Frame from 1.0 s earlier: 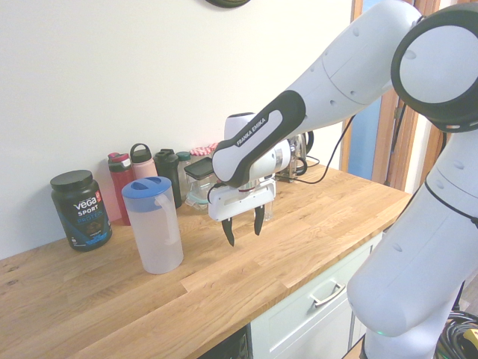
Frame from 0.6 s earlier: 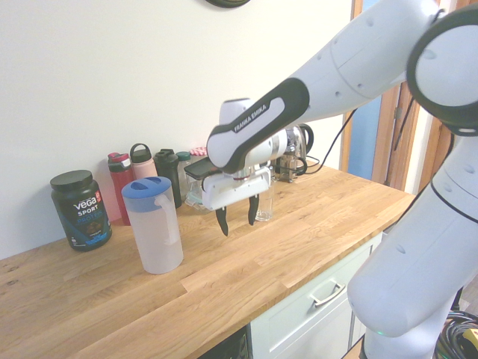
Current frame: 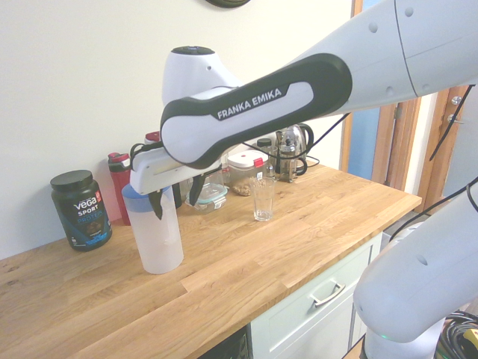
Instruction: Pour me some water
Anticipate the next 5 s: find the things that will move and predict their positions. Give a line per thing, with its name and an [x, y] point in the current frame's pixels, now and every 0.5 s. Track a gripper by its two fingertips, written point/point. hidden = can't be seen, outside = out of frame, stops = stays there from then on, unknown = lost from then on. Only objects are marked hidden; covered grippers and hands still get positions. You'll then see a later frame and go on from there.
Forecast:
translucent pitcher with blue lid: [154, 224] [154, 224] [154, 224] [154, 225] [152, 227] [163, 223] [206, 202] [248, 181] [292, 176] [306, 180] [306, 177]
robot gripper: [161, 219]/[192, 206] [154, 225]/[186, 211] [155, 227]/[183, 214] [159, 226]/[177, 216] [162, 223]/[174, 214] [176, 212]/[186, 203] [221, 185]/[227, 179] [266, 158]/[269, 154] [311, 152]/[311, 148] [321, 157]/[320, 153] [314, 155]/[311, 153]

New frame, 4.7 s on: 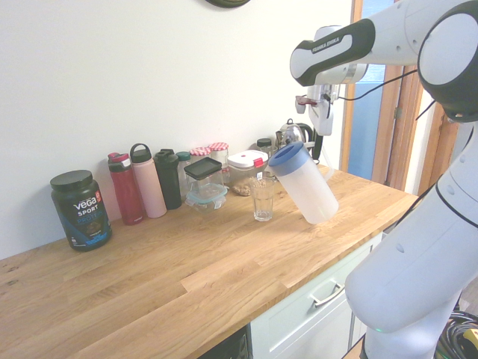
translucent pitcher with blue lid: [303, 182] [309, 173] [308, 171] [307, 169] [304, 167] [295, 164] [272, 179] [211, 206] [171, 220] [164, 226] [167, 222]
robot gripper: [315, 159]/[314, 156] [314, 152]/[310, 150] [311, 152]/[307, 150] [309, 153]/[304, 151] [306, 151]/[301, 150] [305, 143]/[301, 140] [290, 159]/[290, 154] [233, 188]/[238, 182] [190, 211]/[198, 202] [179, 219]/[187, 211] [179, 216]/[187, 208]

